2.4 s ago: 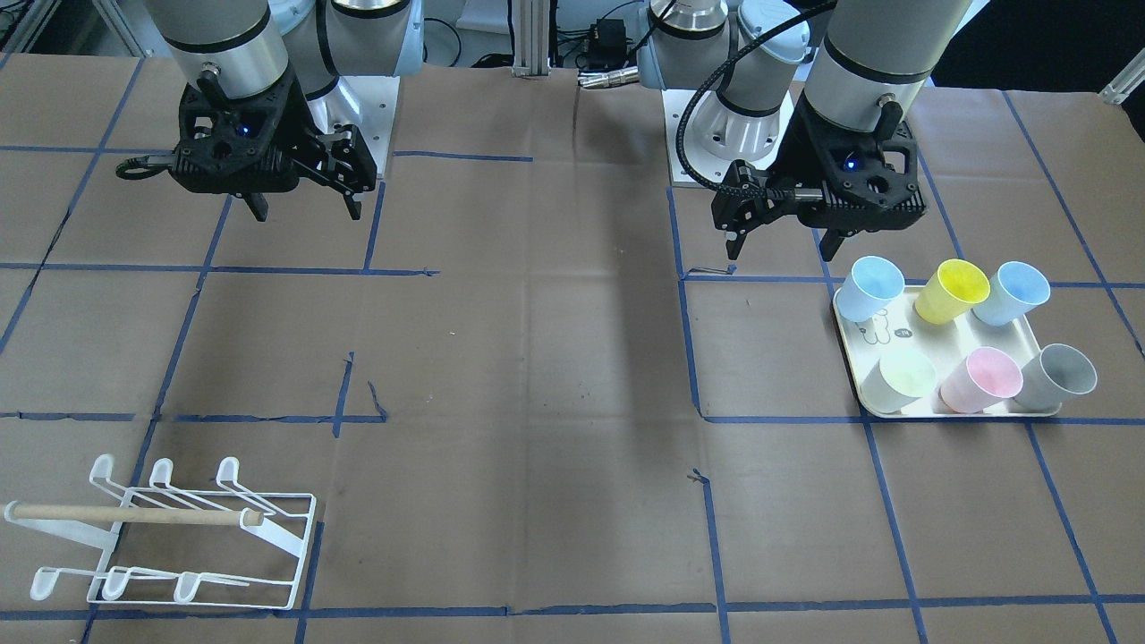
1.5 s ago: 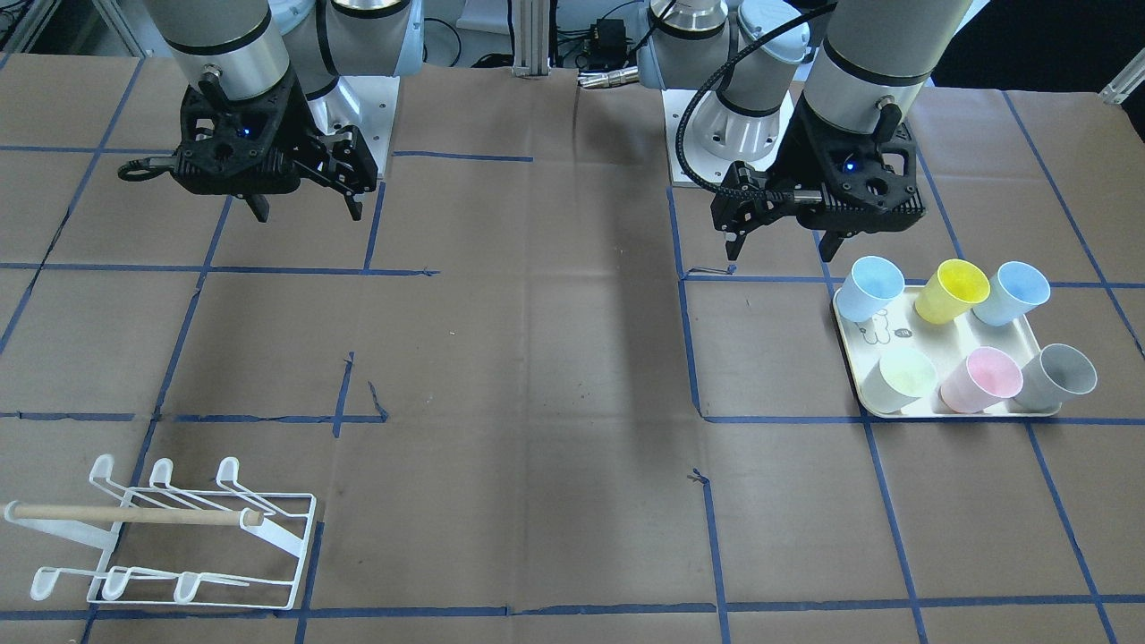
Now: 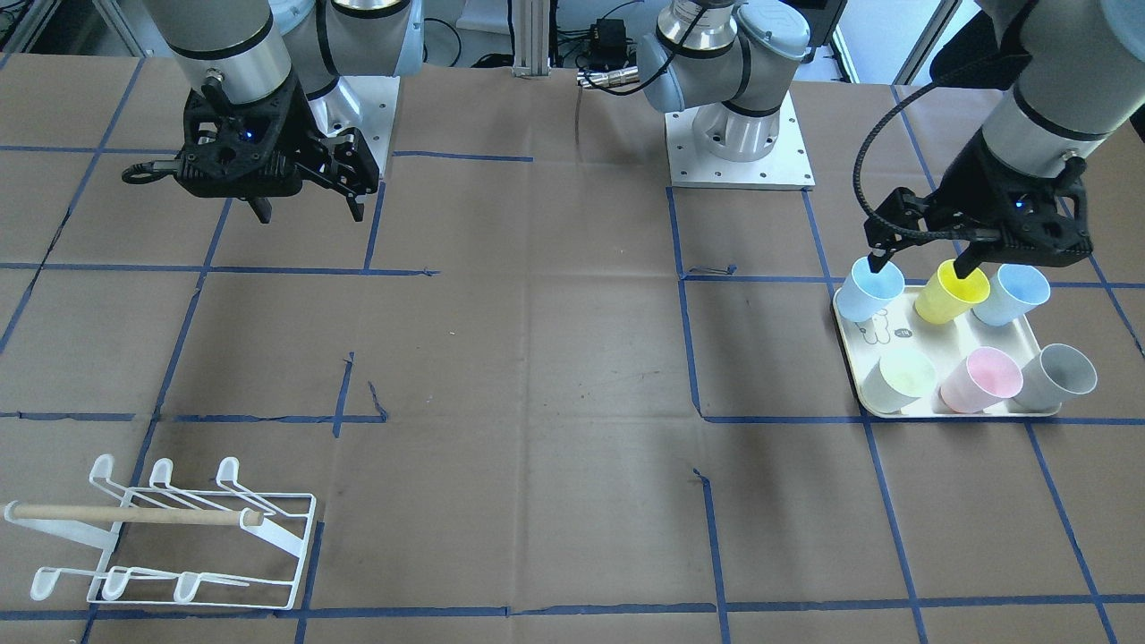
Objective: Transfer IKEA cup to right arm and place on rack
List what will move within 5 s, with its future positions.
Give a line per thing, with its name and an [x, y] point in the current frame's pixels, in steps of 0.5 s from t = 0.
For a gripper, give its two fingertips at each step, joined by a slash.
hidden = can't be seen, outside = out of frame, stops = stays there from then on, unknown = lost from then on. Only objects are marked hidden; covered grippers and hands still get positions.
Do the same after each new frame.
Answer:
white cup: [896, 379] [896, 379] [896, 379] [896, 379] [896, 379] [896, 379] [897, 379] [903, 378] [964, 360] [980, 349] [890, 355]
robot's left gripper: [946, 272]/[868, 267] [976, 292]/[901, 287] [943, 340]/[874, 337] [925, 356]/[861, 351] [922, 362]/[861, 358] [916, 373]/[857, 370] [908, 372]/[858, 370] [891, 374]/[889, 374] [944, 344]/[942, 344] [989, 339]/[987, 339] [875, 359]/[873, 359]
robot's right gripper: [357, 214]/[273, 216] [358, 215]/[274, 217] [358, 214]/[274, 216] [357, 214]/[274, 216] [358, 215]/[274, 217] [378, 234]/[296, 240] [429, 264]/[354, 283] [467, 261]/[408, 285] [468, 232]/[438, 260] [476, 190]/[464, 228] [474, 174]/[464, 219]

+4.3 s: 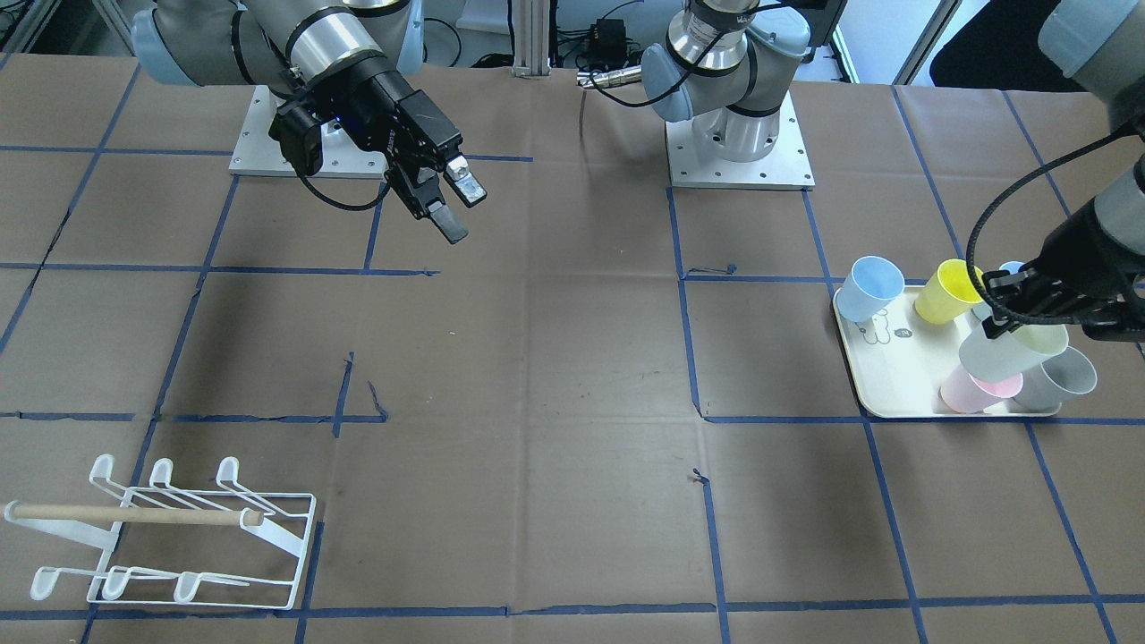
white cup: [1011, 347] [922, 353] [832, 359] [738, 347] [641, 323] [578, 285] [573, 279] stops
robot's left gripper: [991, 332]/[989, 332] [921, 356]/[919, 356] [805, 334]/[804, 333] [691, 285]/[689, 283] [604, 267]/[603, 265] [569, 239]/[568, 237] stops
robot's right gripper: [476, 201]/[461, 235] [475, 176]/[464, 220] [474, 176]/[463, 221] [464, 190]/[459, 228] [434, 206]/[449, 232] [448, 216]/[461, 238] [483, 250]/[490, 266] [510, 278]/[513, 289] [534, 291]/[533, 300] [553, 295]/[549, 302] [560, 295]/[555, 301]

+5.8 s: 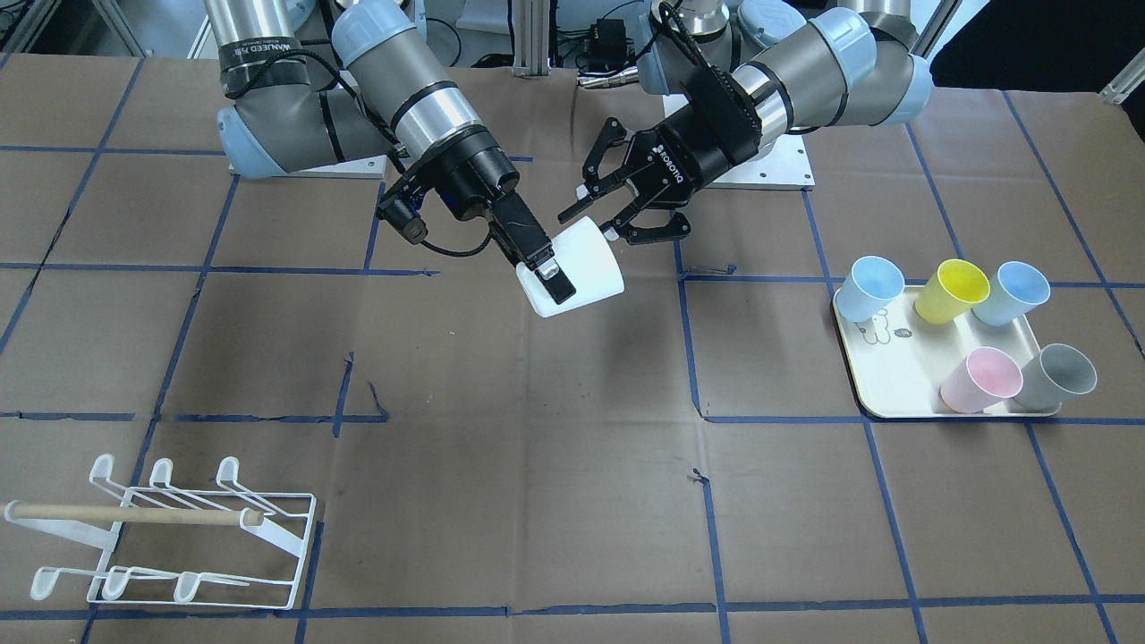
white cup: [571, 270] [513, 312] [455, 354] [383, 403] [283, 467] [182, 531] [153, 560] [165, 568] [176, 576] [191, 584] [205, 593]
robot's left gripper: [570, 238]/[563, 228] [607, 260]/[558, 189] [702, 292]/[640, 227] [810, 343]/[740, 303] [841, 336]/[764, 327] [846, 247]/[766, 251] [852, 199]/[770, 198] [906, 177]/[830, 172] [926, 184]/[858, 181] [917, 213]/[853, 212] [898, 259]/[838, 259]
robot's right gripper: [565, 297]/[561, 302] [561, 304]/[557, 309] [504, 353]/[500, 360] [372, 435]/[350, 445] [243, 519]/[186, 523] [171, 572]/[99, 572] [173, 593]/[100, 593] [181, 607]/[110, 607] [196, 602]/[126, 603] [208, 592]/[111, 593] [210, 559]/[106, 563]

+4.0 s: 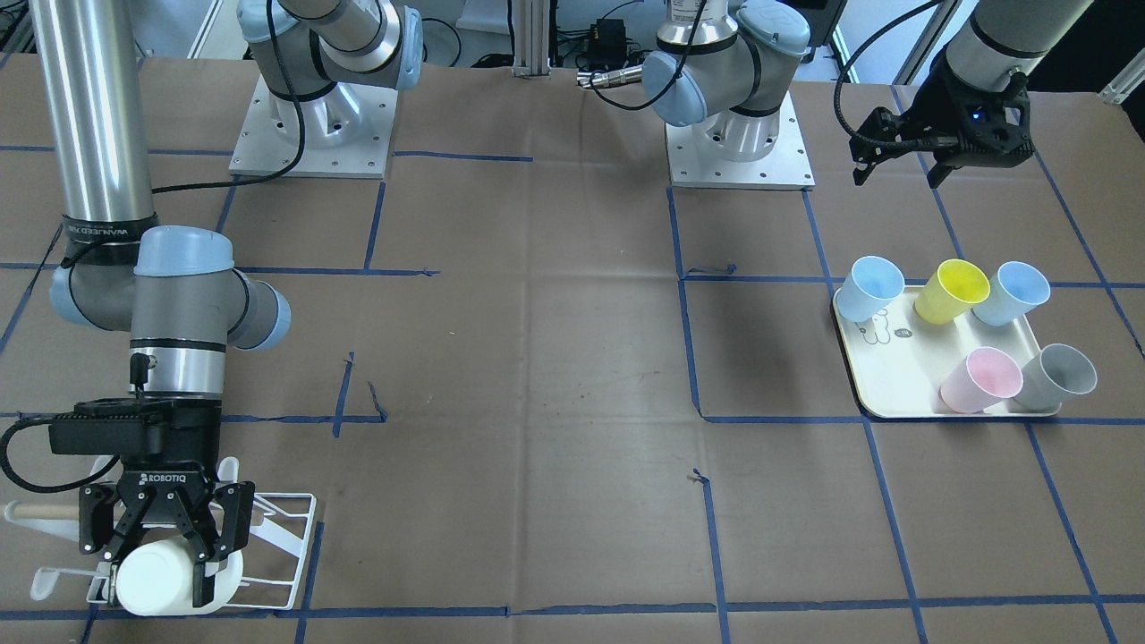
white cup: [177, 576] [192, 585] [206, 593] stops
light blue cup: [870, 290] [870, 290] [870, 290] [870, 290] [870, 291] [870, 292] [920, 290] [925, 305] [867, 338] [808, 369] [721, 354]
robot's left gripper: [926, 184]/[858, 182] [916, 216]/[852, 215] [897, 260]/[838, 260] [888, 277]/[831, 276] [879, 277]/[824, 276] [866, 275]/[841, 275] [891, 278]/[889, 278] [982, 262]/[981, 262] [952, 310]/[950, 309] [793, 323]/[791, 322] [691, 334]/[690, 332]
robot's right gripper: [196, 602]/[126, 603] [208, 592]/[111, 593] [212, 555]/[107, 559] [281, 410]/[194, 430] [398, 308]/[354, 349] [407, 262]/[414, 311] [399, 262]/[419, 308] [400, 267]/[419, 311] [402, 275]/[421, 317] stops

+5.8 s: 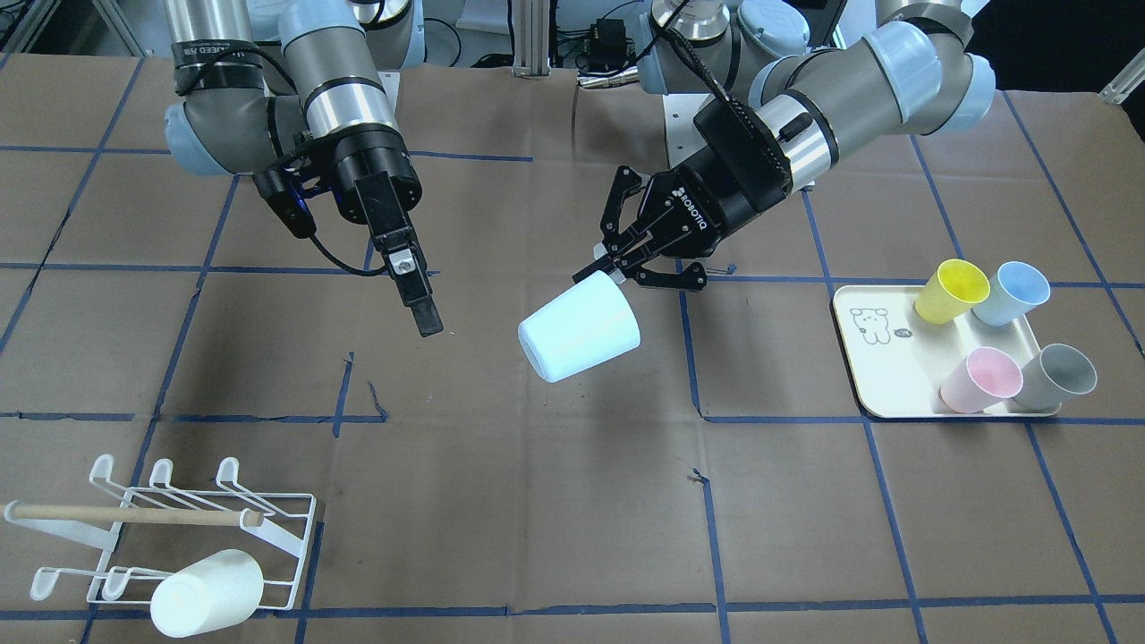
light blue cup: [580, 329] [575, 326] [572, 323] [571, 321] [572, 320] [572, 318] [572, 314] [485, 353] [367, 407] [236, 468] [82, 543]
robot's left gripper: [577, 286]/[576, 284] [573, 284]/[572, 282] [570, 280]/[568, 278] [569, 279]/[568, 277] [569, 279]/[568, 277] [570, 279]/[569, 276] [592, 304]/[564, 264] [685, 325]/[623, 249] [796, 358]/[725, 298] [849, 385]/[769, 364] [865, 304]/[778, 305]
robot's right gripper: [420, 304]/[434, 330] [478, 301]/[482, 319] [513, 289]/[512, 312] [541, 325]/[535, 342] [556, 340]/[549, 354] [564, 345]/[558, 355] [564, 343]/[559, 353] [552, 351]/[547, 361] [400, 420]/[395, 431] [223, 498]/[198, 505] [23, 579]/outside

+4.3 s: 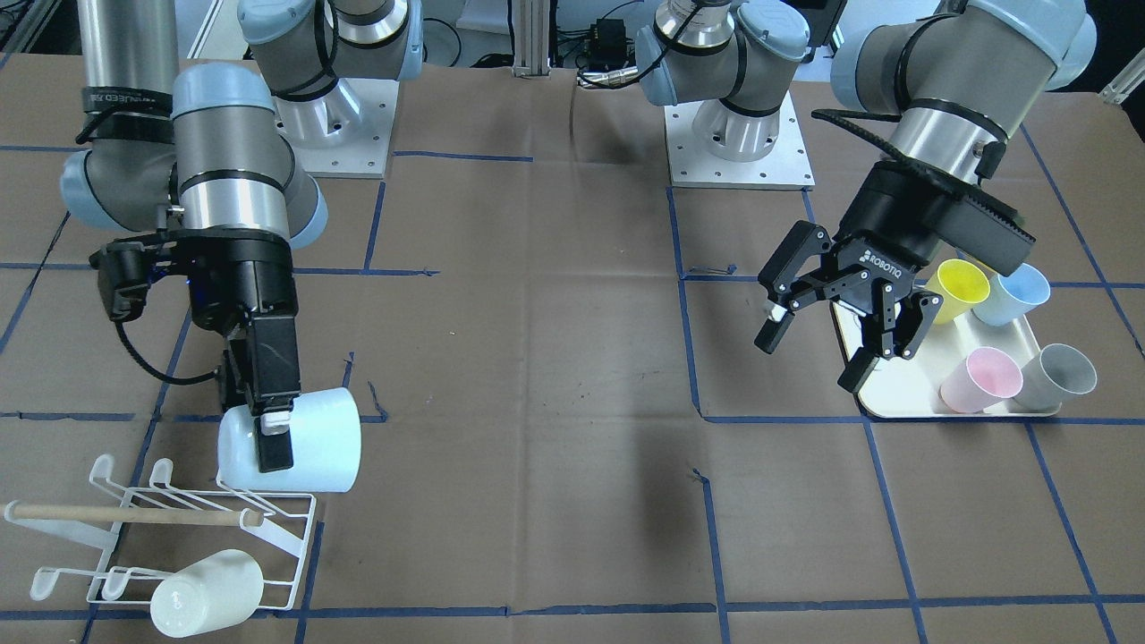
light blue cup: [290, 442] [136, 517] [16, 576] [25, 576] [33, 576] [50, 576] [73, 576] [74, 583] stops
robot's left gripper: [840, 388]/[764, 352] [861, 346]/[776, 344] [857, 243]/[771, 247] [816, 235]/[733, 237] [816, 245]/[733, 247] stops
robot's right gripper: [278, 468]/[259, 479] [94, 552]/[60, 548] outside outside outside [21, 613]/outside [48, 601]/outside [23, 594]/outside [57, 545]/outside [198, 482]/[104, 478] [298, 367]/[207, 366]

